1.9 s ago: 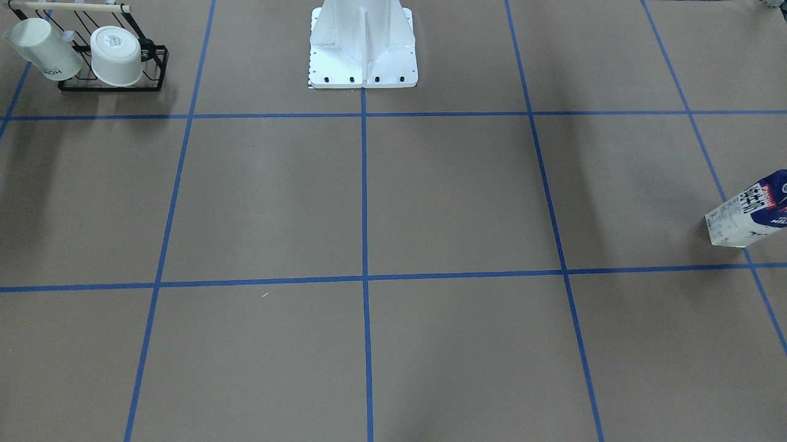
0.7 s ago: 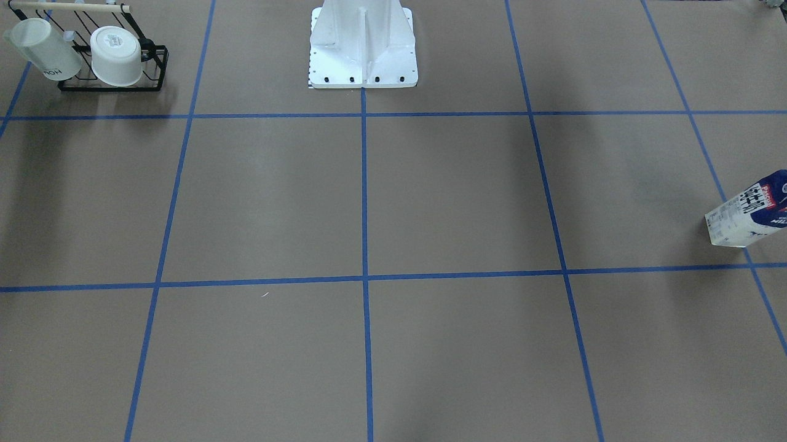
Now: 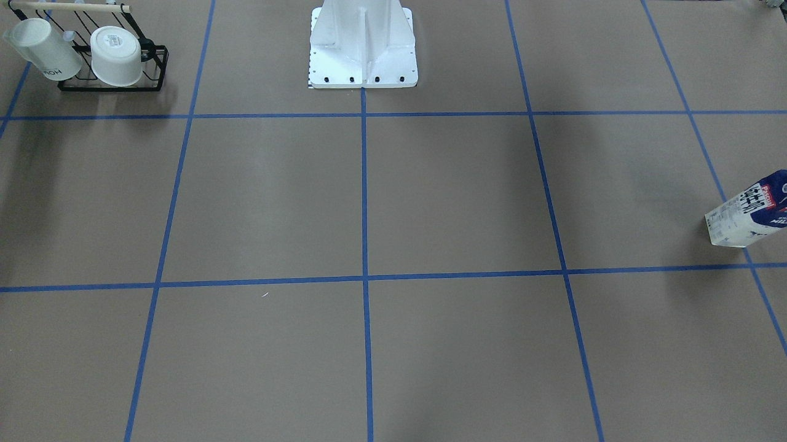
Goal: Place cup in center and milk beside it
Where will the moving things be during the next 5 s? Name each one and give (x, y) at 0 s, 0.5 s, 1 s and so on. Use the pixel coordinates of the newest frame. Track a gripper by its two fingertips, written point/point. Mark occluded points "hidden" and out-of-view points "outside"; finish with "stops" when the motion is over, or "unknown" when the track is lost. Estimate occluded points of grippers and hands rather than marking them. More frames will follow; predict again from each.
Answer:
white mug with grey interior: hidden hidden hidden hidden hidden hidden (195, 237) (277, 214) (345, 195) (356, 190) (359, 187)
robot's right gripper: outside outside outside outside outside (23, 226)/(21, 227) (227, 215)/(224, 215) (329, 188)/(327, 189) (376, 181)/(374, 181) (383, 175)/(378, 175) (409, 167)/(384, 169)

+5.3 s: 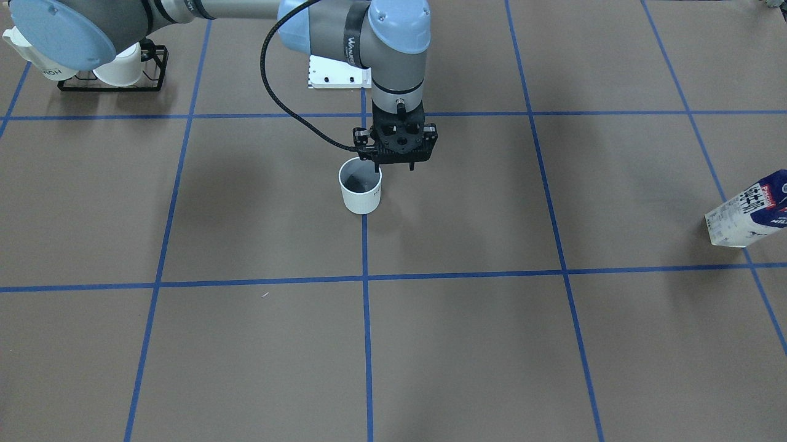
robot's left gripper: outside outside outside outside outside outside outside outside/(784, 191) outside/(766, 195) stops
robot's right gripper: (414, 174)/(364, 178) (271, 229)/(211, 242) (41, 242)/outside outside outside outside stops

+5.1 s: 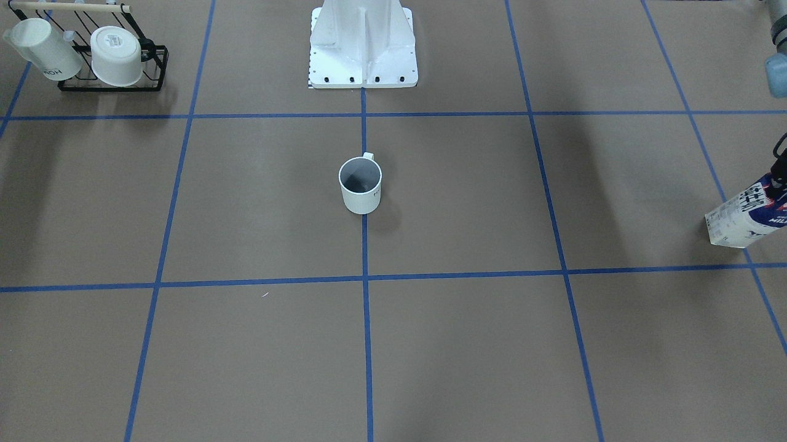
blue and white milk carton: (753, 211) (744, 200) (659, 185) (565, 170) (475, 156) (421, 156) (411, 165) (404, 172) stops
robot's left gripper: outside/(767, 196) outside/(761, 185) (740, 167)/(716, 162) (610, 160)/(588, 156) (494, 139)/(470, 139) (439, 139)/(416, 140) (425, 151)/(402, 152) (423, 160)/(397, 161) (439, 152)/(392, 153) (488, 139)/(436, 136) (645, 160)/(587, 153)

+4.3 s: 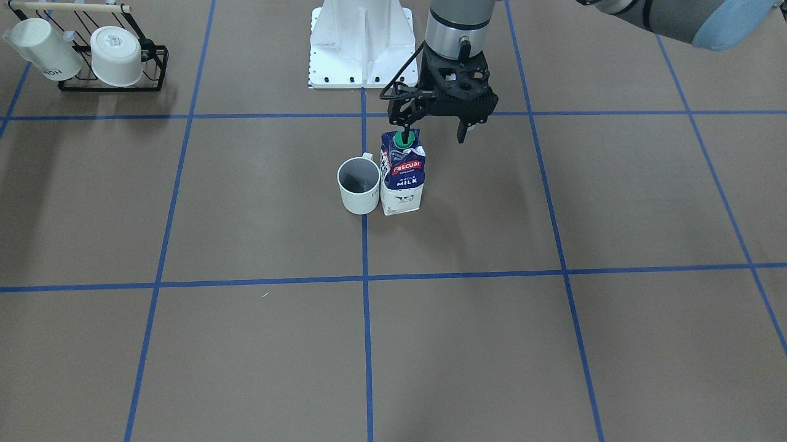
robot's left gripper: (459, 141)/(409, 141) (576, 152)/(521, 145) (750, 158)/(692, 152) outside outside outside stops

